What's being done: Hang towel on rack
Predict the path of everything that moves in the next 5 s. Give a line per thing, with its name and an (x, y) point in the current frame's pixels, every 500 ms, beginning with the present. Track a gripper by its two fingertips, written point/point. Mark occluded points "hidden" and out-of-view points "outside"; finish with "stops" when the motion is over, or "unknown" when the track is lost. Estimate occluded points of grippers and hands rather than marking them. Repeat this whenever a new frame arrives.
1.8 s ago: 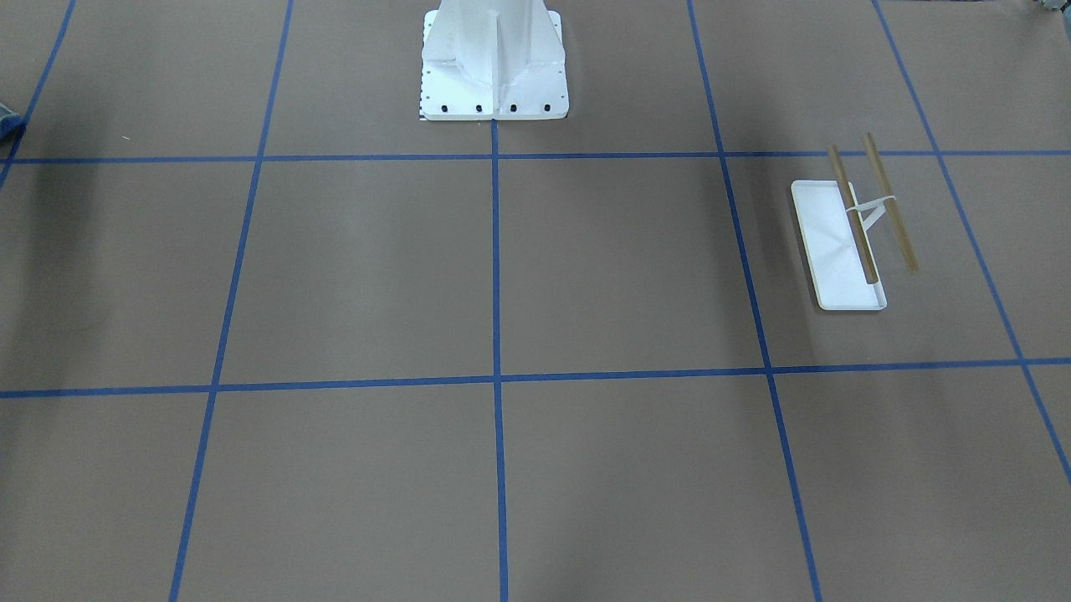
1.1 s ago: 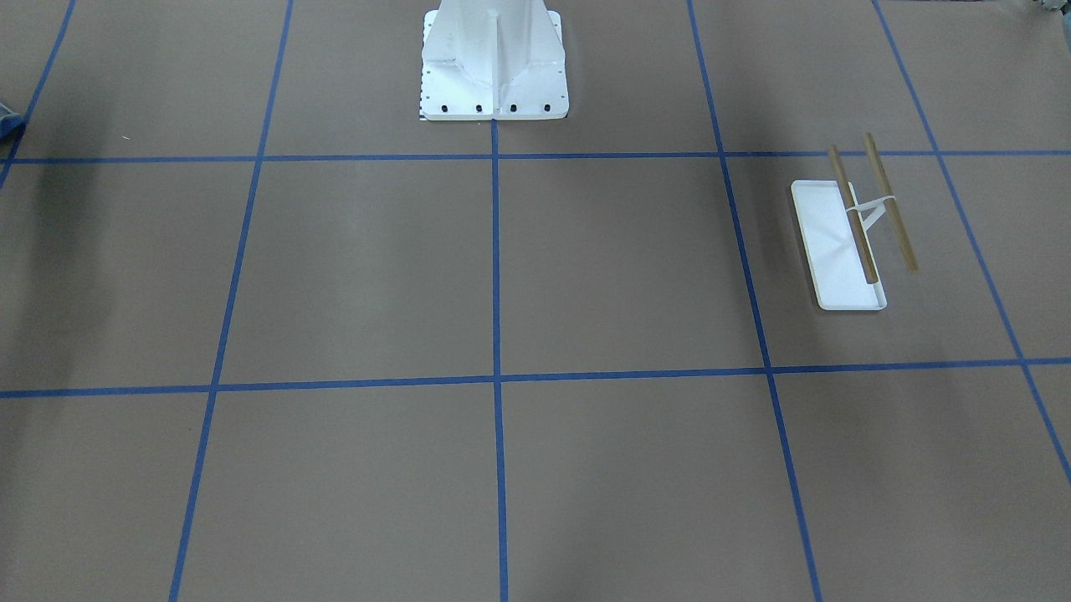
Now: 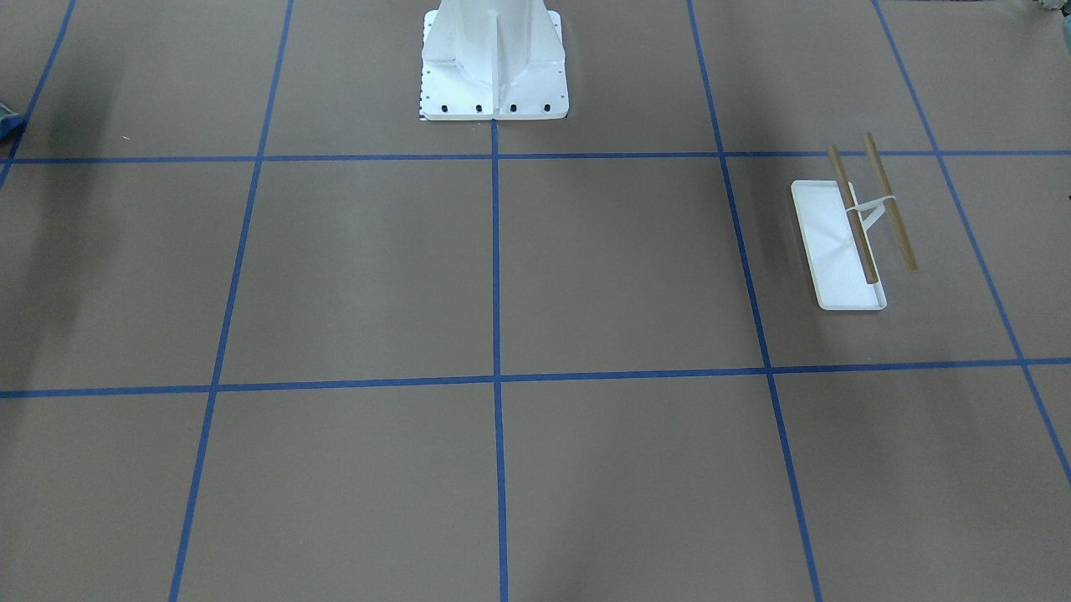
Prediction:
blue and grey towel: (7, 125) (7, 125) (7, 125) (7, 125) (7, 125) (7, 126) (8, 130) (9, 133) (32, 164) (127, 259) (274, 284)
robot's left gripper: outside outside outside outside outside outside outside outside outside outside/(1056, 233) (1018, 269)/(974, 269)
robot's right gripper: outside (11, 170)/outside (9, 150)/outside (22, 142)/outside (14, 140)/outside (12, 134)/outside outside outside outside (70, 197)/(68, 197) (245, 228)/(244, 227)

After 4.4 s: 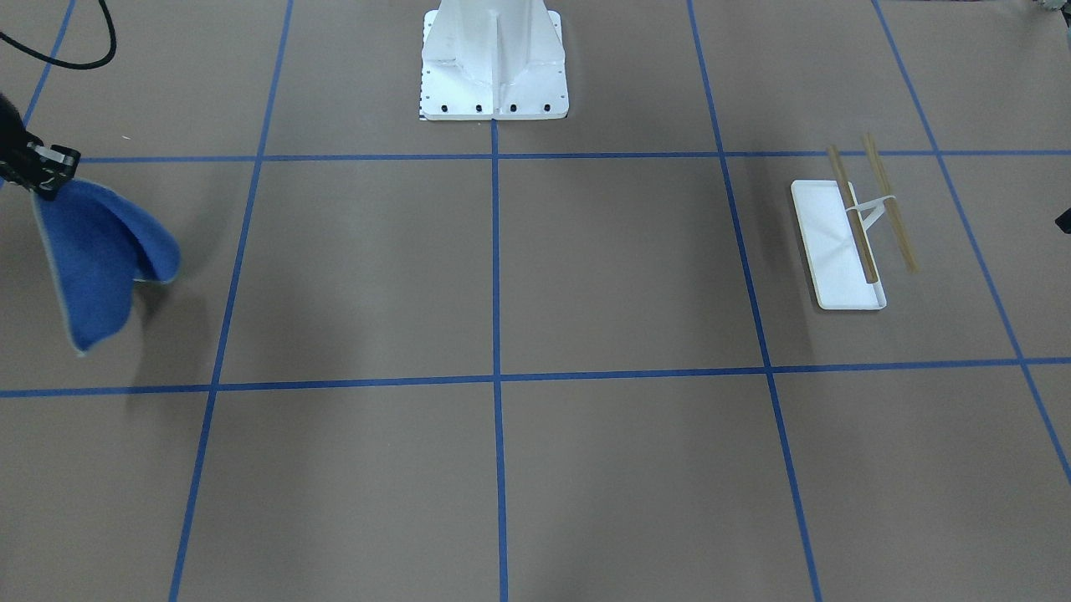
blue and grey towel: (104, 256) (252, 279) (371, 324) (467, 360) (505, 354) (542, 348) (551, 342) (559, 337) (557, 329) (553, 320) (551, 319)
robot's left gripper: outside/(1065, 228) (1036, 266)/(990, 264) (906, 265)/(874, 281) (780, 244)/(763, 287) (681, 260)/(687, 310) (645, 271)/(664, 323) (622, 266)/(643, 319) (616, 271)/(642, 323) (616, 276)/(644, 326) (617, 296)/(628, 316) (622, 303)/(622, 304)
robot's right gripper: (46, 195)/(45, 195) (220, 221)/(219, 221) (365, 275)/(364, 275) (478, 296)/(478, 296) (546, 293)/(545, 293) (567, 305)/(566, 304) (575, 306)/(574, 305) (581, 296)/(581, 295) (583, 280)/(582, 280) (571, 272)/(571, 271) (570, 271)/(570, 270)

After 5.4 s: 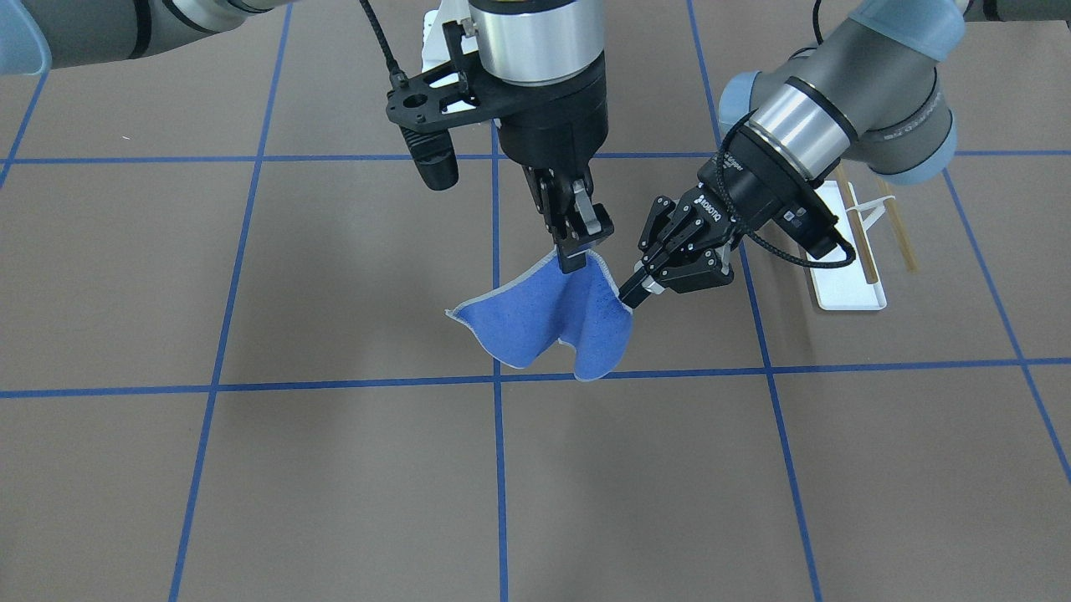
blue and grey towel: (551, 318) (592, 327) (632, 335) (652, 311) (686, 280) (738, 238) (785, 231) (830, 236) (876, 241) (880, 246) (868, 250)
robot's left gripper: (628, 301)/(628, 302) (628, 300)/(628, 300) (625, 296)/(625, 297) (638, 280)/(638, 281) (704, 228)/(704, 228) (767, 184)/(767, 184) (873, 186)/(873, 186) (965, 198)/(964, 198) (1001, 199)/(1001, 199) (1005, 202)/(1004, 200) (1024, 213)/(1015, 202)
robot's right gripper: (569, 272)/(569, 271) (565, 270)/(563, 268) (564, 275)/(532, 230) (490, 256)/(450, 206) (412, 272)/(371, 225) (369, 291)/(326, 245) (341, 301)/(297, 255) (290, 310)/(238, 269) (282, 311)/(229, 271) (272, 312)/(218, 274) (256, 311)/(200, 273)

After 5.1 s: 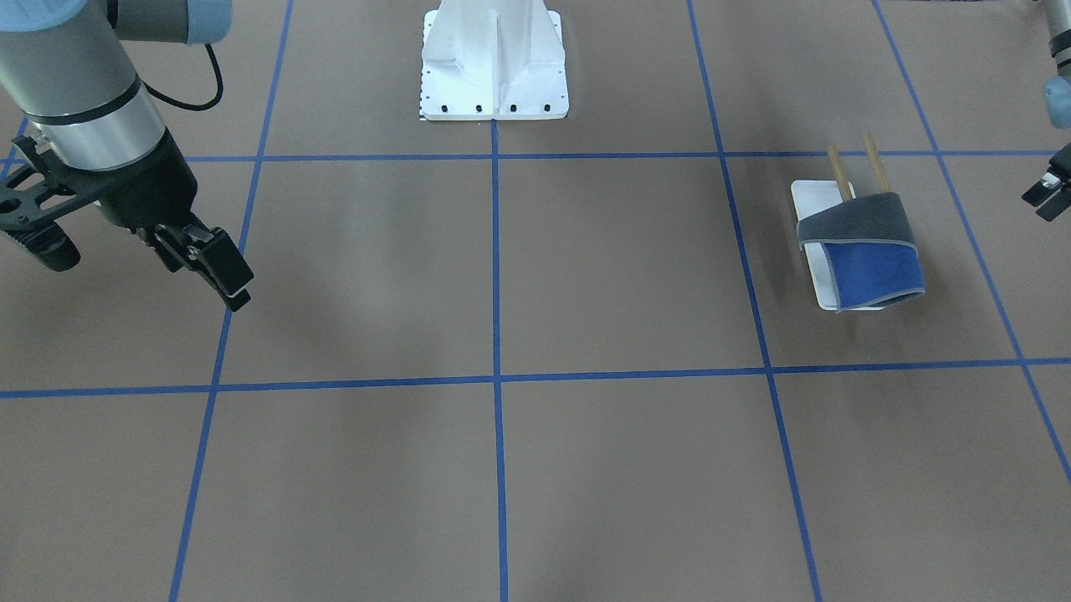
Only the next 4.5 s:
robot's left gripper: (1038, 218)/(1025, 205) outside/(1061, 243) outside outside outside outside outside outside stops
robot's right gripper: (244, 308)/(187, 272) (174, 296)/(103, 272) (86, 287)/(4, 274) (2, 270)/outside outside outside outside stops

